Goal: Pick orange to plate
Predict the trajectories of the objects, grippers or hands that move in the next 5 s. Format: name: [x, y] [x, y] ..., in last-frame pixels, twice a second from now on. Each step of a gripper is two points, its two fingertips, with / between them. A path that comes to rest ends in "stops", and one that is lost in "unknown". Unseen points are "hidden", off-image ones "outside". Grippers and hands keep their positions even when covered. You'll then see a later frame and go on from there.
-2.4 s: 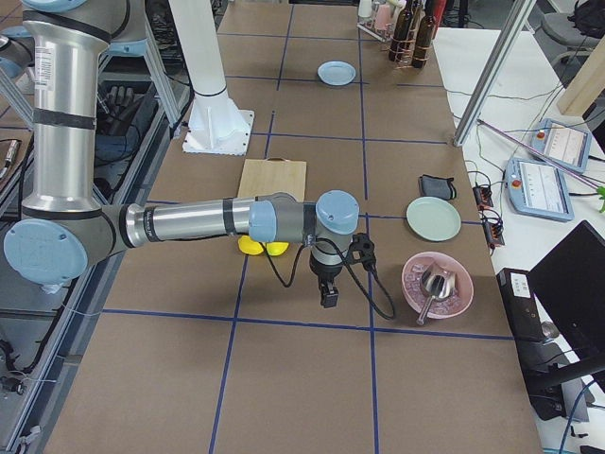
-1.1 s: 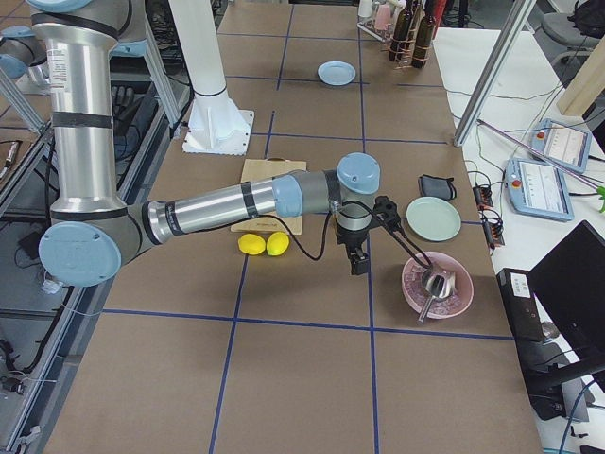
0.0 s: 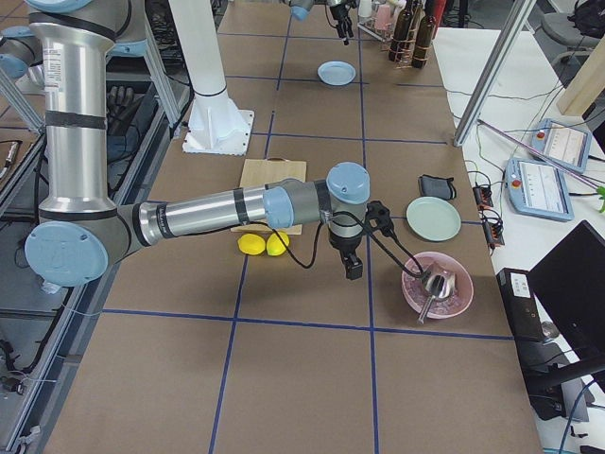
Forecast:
light blue plate: [337, 73] [337, 73] [337, 73] [337, 73] [341, 81] [347, 90] [349, 100] [344, 112] [339, 125] [336, 134] [336, 134]
robot's left gripper: [353, 39]/[348, 46] [348, 52]/[346, 60] [346, 60]/[344, 67] [343, 65]/[342, 70] [343, 68]/[343, 68] [349, 72]/[349, 73] [352, 97]/[352, 97] [340, 122]/[340, 122] [339, 124]/[339, 125] [346, 105]/[343, 112] [365, 52]/[356, 62]

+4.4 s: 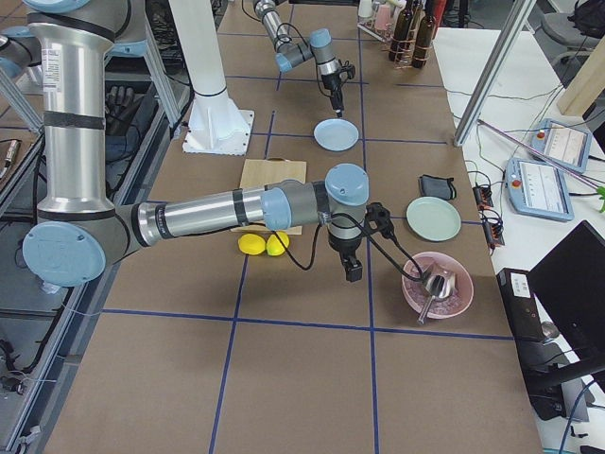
orange: hidden hidden hidden hidden hidden [342, 218] [342, 218] [342, 218] [345, 205] [348, 178] [348, 142]
robot's left gripper: [344, 112]/[342, 117] [360, 66]/[352, 75] [371, 7]/[362, 17] outside outside stops
robot's right gripper: [338, 249]/[350, 277] [339, 244]/[353, 272] [342, 241]/[356, 269] [349, 216]/[363, 242] [347, 188]/[357, 208] [348, 195]/[356, 214] [347, 202]/[355, 221] [344, 209]/[351, 228] [344, 206]/[350, 221] [352, 168]/[358, 182] [349, 135]/[352, 146]

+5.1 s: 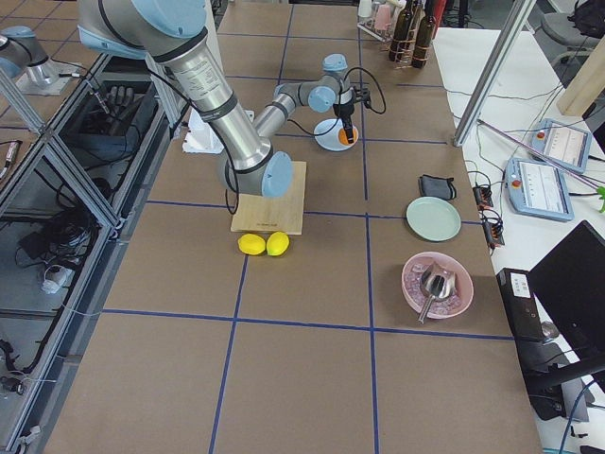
robot's right gripper: [348, 132]/[351, 143] [340, 129]/[342, 139] [338, 128]/[340, 138] [345, 119]/[347, 133] [369, 131]/[377, 147] [383, 184]/[399, 205] [356, 263]/[372, 292] [332, 294]/[340, 328] stops

